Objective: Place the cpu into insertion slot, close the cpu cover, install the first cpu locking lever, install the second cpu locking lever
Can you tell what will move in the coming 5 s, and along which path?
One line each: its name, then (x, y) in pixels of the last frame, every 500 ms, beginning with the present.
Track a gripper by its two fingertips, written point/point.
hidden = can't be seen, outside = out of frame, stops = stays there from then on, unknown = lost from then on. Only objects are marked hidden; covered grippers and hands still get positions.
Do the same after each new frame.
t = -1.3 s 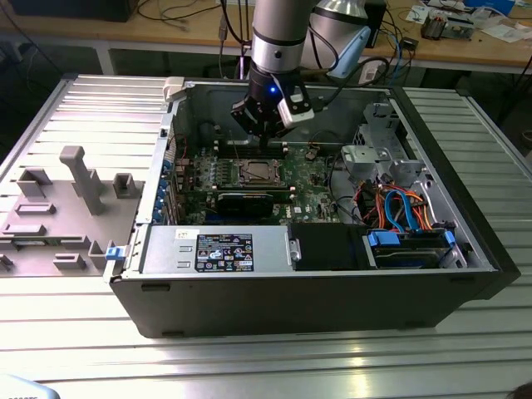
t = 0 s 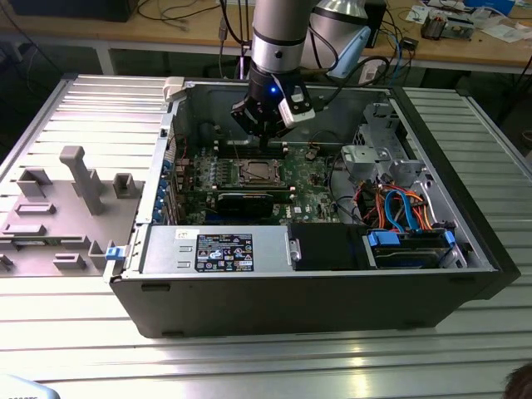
gripper: (262, 151)/(262, 151) (262, 150)/(262, 150) (261, 149)/(260, 149) (260, 148)/(260, 148) (260, 146)/(260, 146) (259, 145)/(259, 145) (257, 145)/(257, 145) (256, 145)/(256, 145) stops

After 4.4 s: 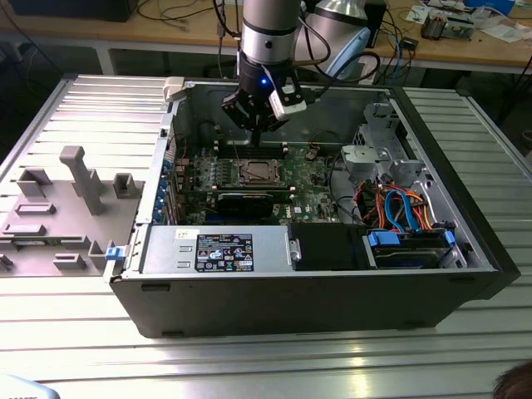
gripper: (254, 145)/(254, 145) (253, 145)/(253, 145) (252, 145)/(252, 145) (252, 145)/(252, 145) (252, 145)/(251, 145) (239, 142)/(239, 142) (231, 142)/(231, 142) (224, 141)/(223, 141) (223, 139)/(222, 139) (224, 135)/(224, 135) (227, 136)/(227, 136)

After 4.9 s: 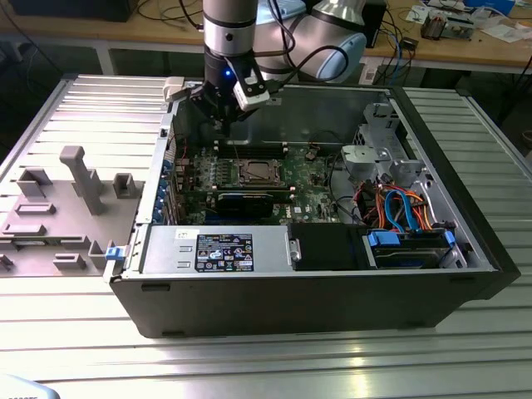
thin metal CPU locking lever: (234, 145) (235, 145) (236, 145) (237, 145) (237, 145) (237, 145) (238, 145) (239, 145) (240, 145) (244, 147) (253, 151)
gripper: (227, 136)/(226, 136) (229, 136)/(228, 136) (230, 136)/(229, 136) (230, 136)/(230, 136) (230, 136)/(230, 136) (231, 136)/(231, 136) (233, 136)/(233, 136) (235, 136)/(235, 136) (236, 136)/(236, 136) stops

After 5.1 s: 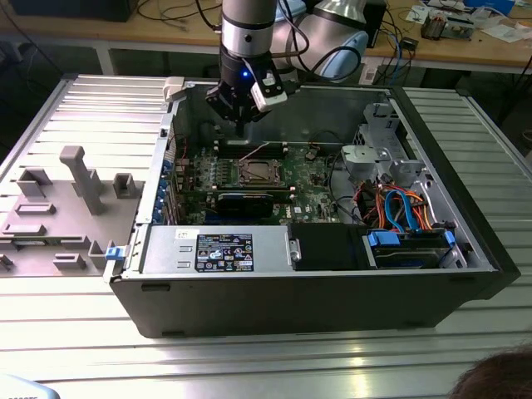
gripper: (240, 136)/(239, 136) (240, 136)/(240, 136) (240, 137)/(240, 137) (240, 137)/(240, 137) (240, 138)/(240, 138) (240, 138)/(240, 138) (240, 139)/(240, 139) (241, 141)/(240, 141) (242, 145)/(242, 145) (245, 150)/(245, 150) (245, 152)/(245, 152)

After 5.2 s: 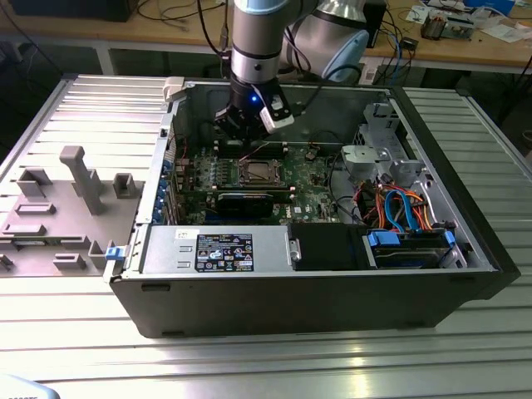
gripper: (245, 153)/(245, 153) (248, 155)/(247, 155) (249, 156)/(249, 156) (253, 157)/(253, 157) (256, 158)/(256, 158) (259, 159)/(259, 159) (261, 159)/(260, 159) (262, 160)/(262, 160) (264, 160)/(264, 160) stops

